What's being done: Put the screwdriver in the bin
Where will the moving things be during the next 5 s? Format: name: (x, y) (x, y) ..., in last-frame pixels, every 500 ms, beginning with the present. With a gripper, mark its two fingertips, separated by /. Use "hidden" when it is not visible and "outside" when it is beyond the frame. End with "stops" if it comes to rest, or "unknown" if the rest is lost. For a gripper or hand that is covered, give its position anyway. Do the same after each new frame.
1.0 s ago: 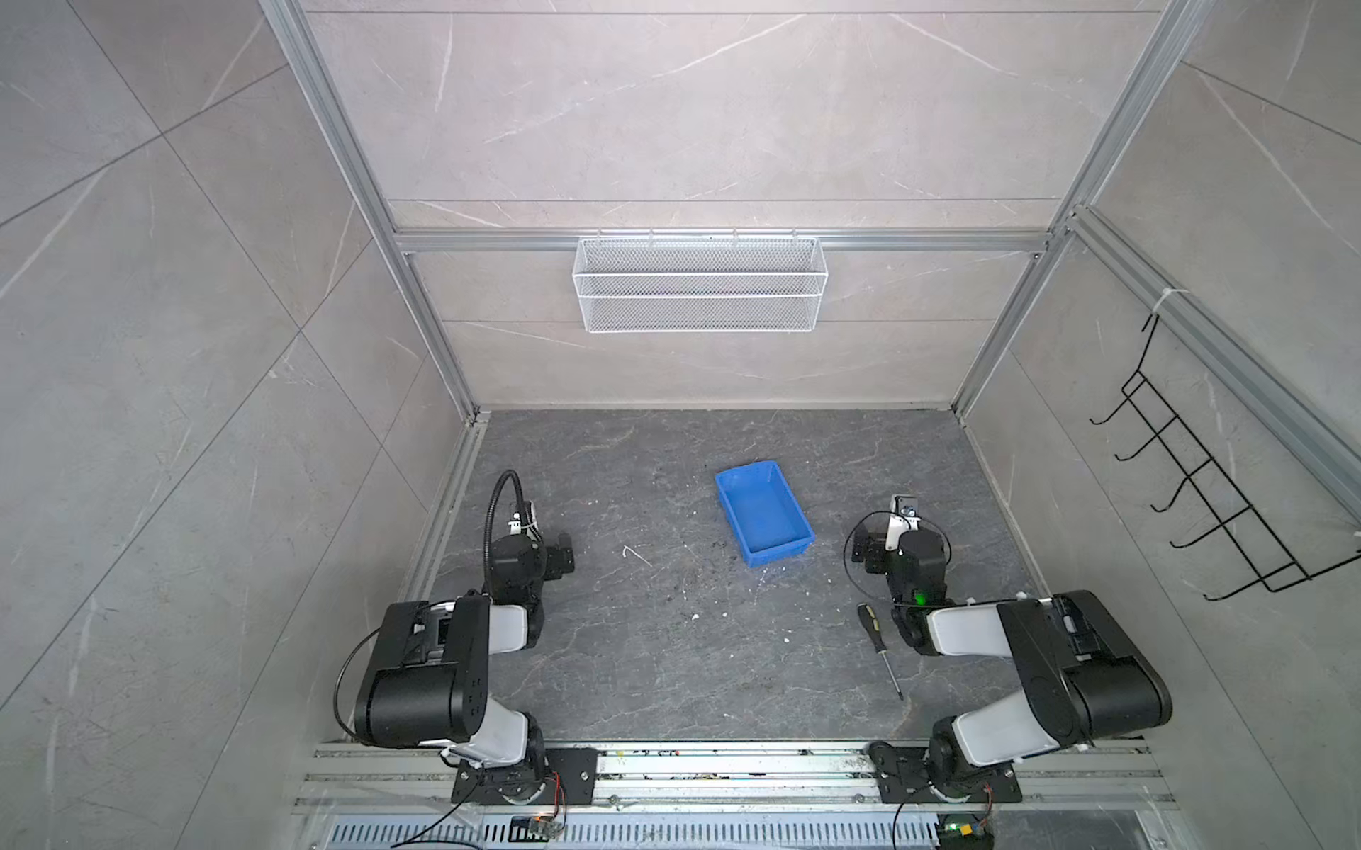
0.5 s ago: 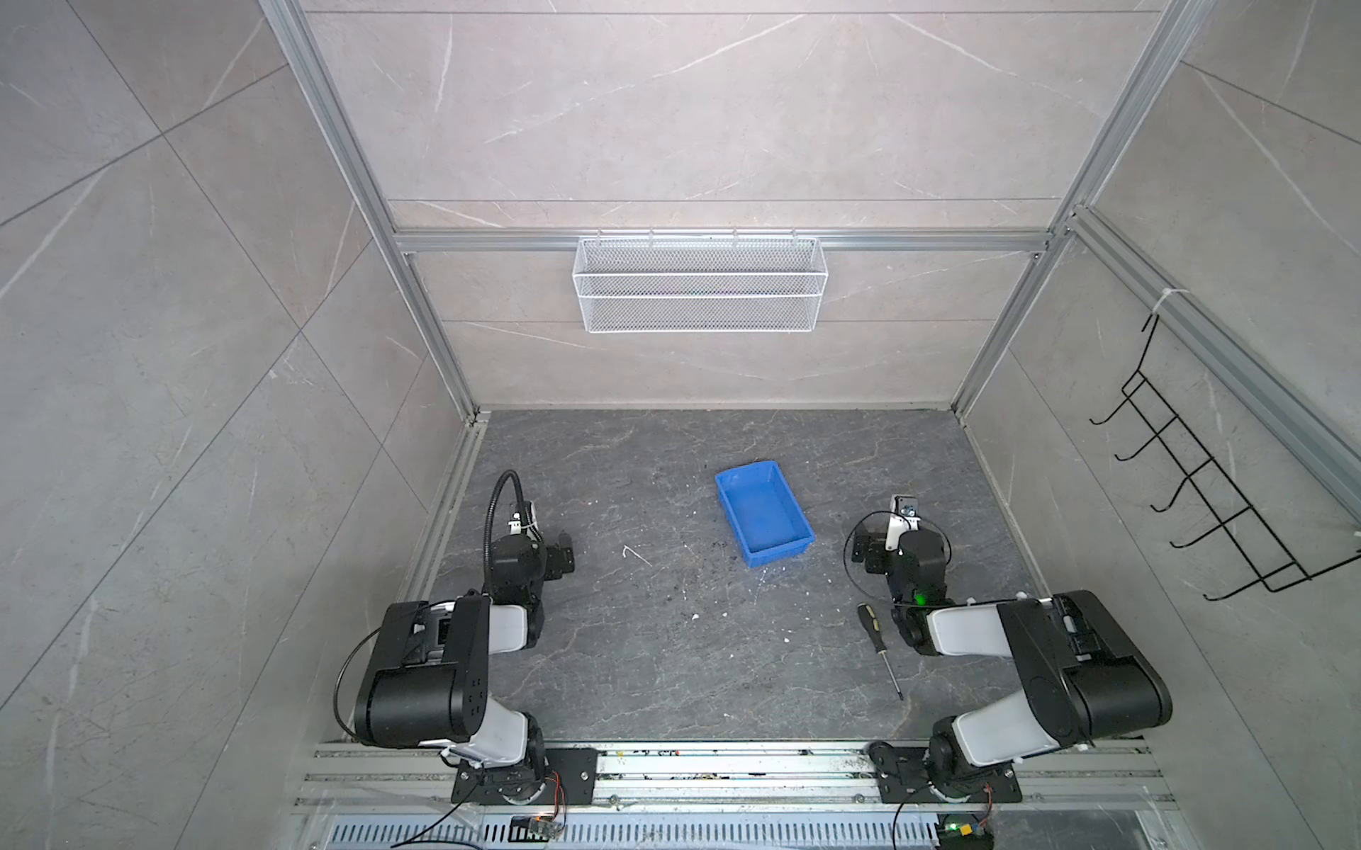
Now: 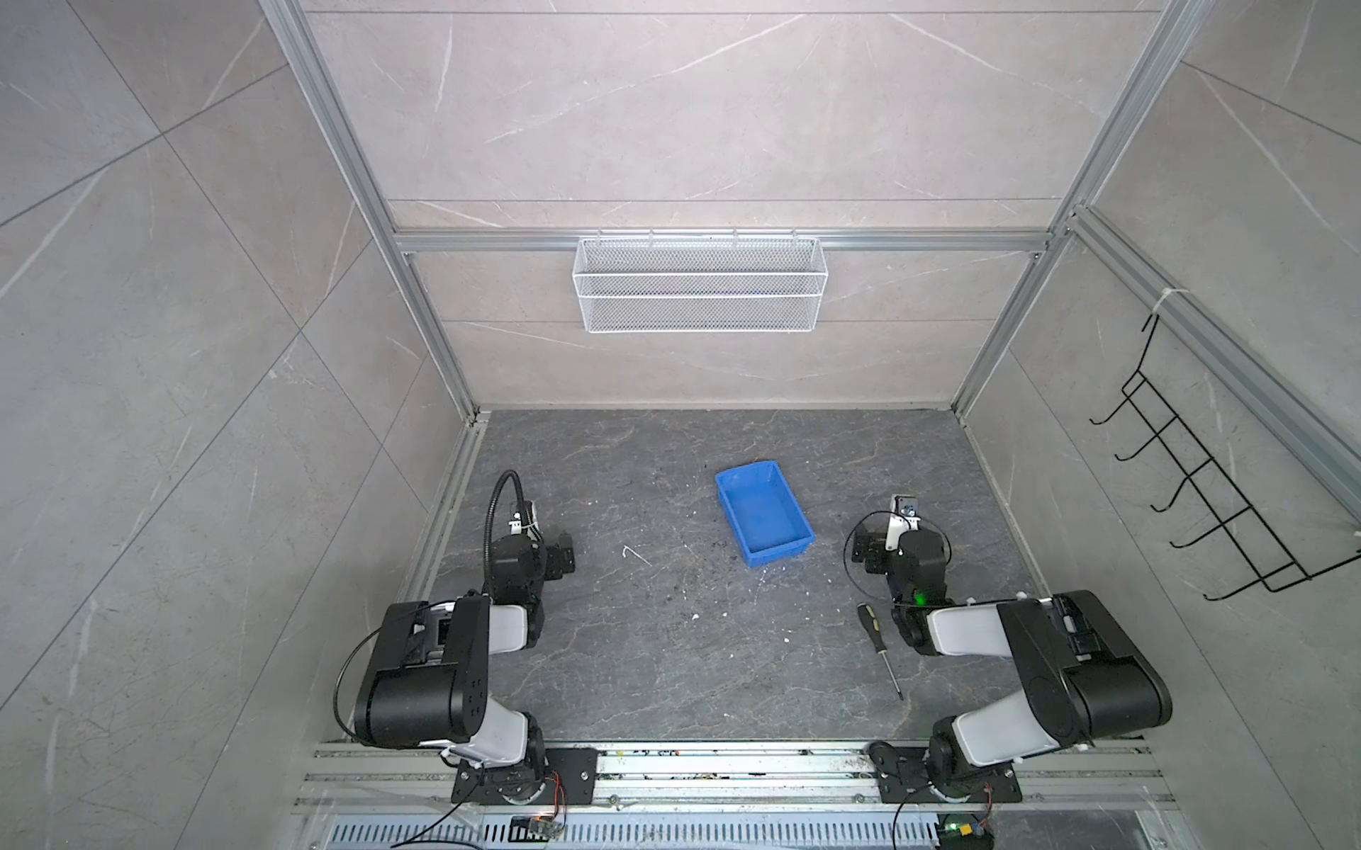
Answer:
black-handled screwdriver: (878, 646) (878, 646) (878, 646) (878, 646) (878, 646) (878, 646) (878, 646) (872, 648) (861, 650) (857, 625) (832, 576)
left gripper: (568, 538)/(536, 538) (589, 523)/(553, 523) (649, 533)/(615, 523) (687, 589)/(666, 563) (710, 633)/(695, 601) (712, 642)/(698, 608) (715, 644)/(698, 610) (717, 644)/(698, 610) (717, 644)/(698, 610) (719, 640)/(700, 606) (720, 621)/(698, 592)
right gripper: (857, 531)/(889, 531) (863, 510)/(899, 510) (859, 514)/(895, 516) (836, 563)/(872, 563) (842, 612)/(878, 612) (840, 627)/(878, 627) (840, 631)/(876, 629) (846, 629)/(868, 627) (851, 629)/(865, 627) (848, 608)/(863, 608) (826, 562)/(841, 562)

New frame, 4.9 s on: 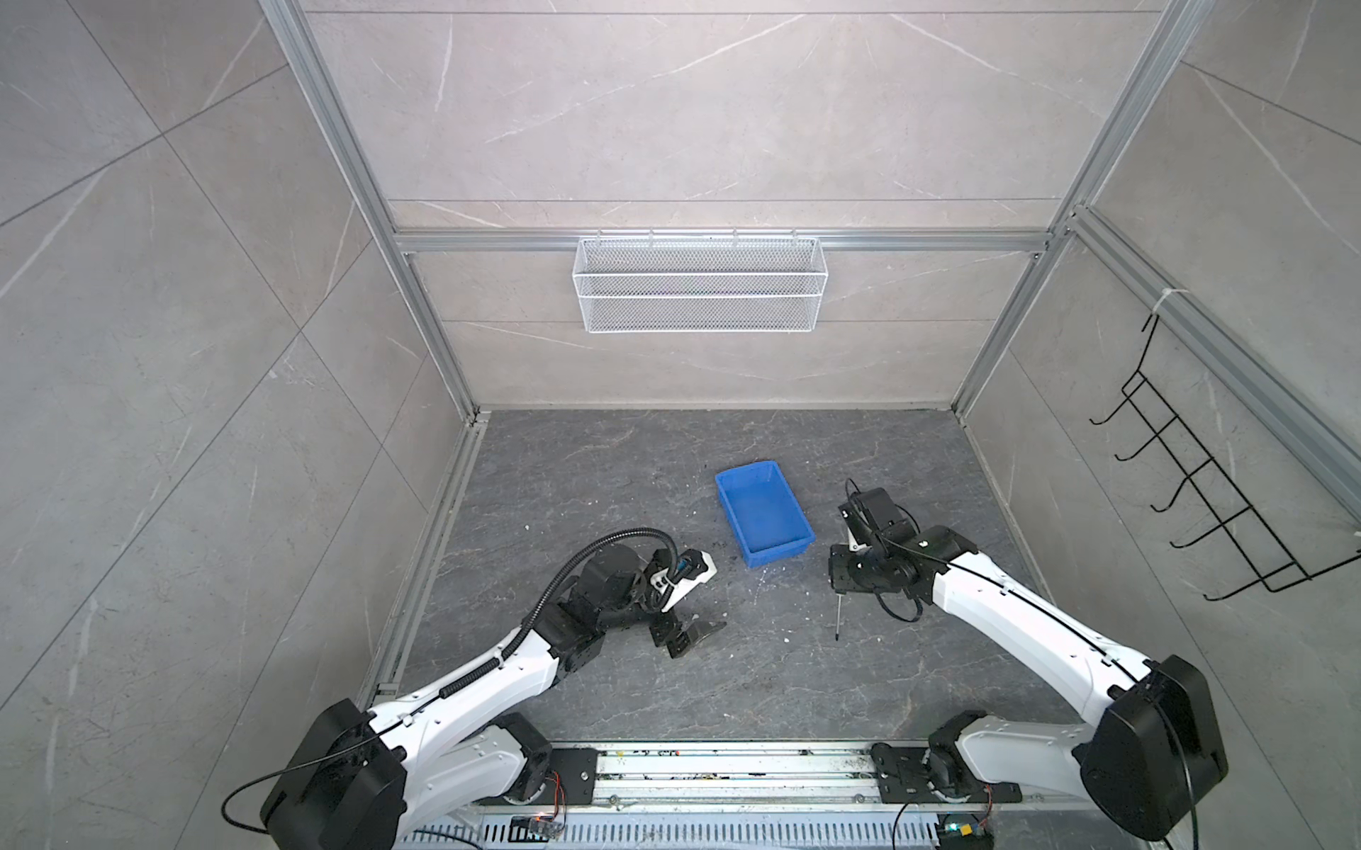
black-handled screwdriver: (840, 586) (802, 533) (773, 495) (758, 493) (753, 508) stops
left gripper: (721, 625)/(700, 595) (719, 606)/(693, 580) (716, 597)/(689, 573) (715, 593)/(687, 569) (715, 593)/(687, 569) (715, 593)/(687, 569) (715, 593)/(687, 569) (704, 582)/(676, 560) (655, 550)/(623, 538) (606, 534)/(573, 530) (574, 535)/(542, 534)
right gripper: (834, 572)/(848, 572) (795, 523)/(810, 523) (763, 485)/(778, 483) (748, 481)/(762, 479) (743, 496)/(757, 494) (738, 503)/(758, 500) (738, 505)/(766, 500) (755, 499)/(786, 497) (805, 511)/(839, 511) (841, 525)/(874, 525) (854, 528)/(886, 528)

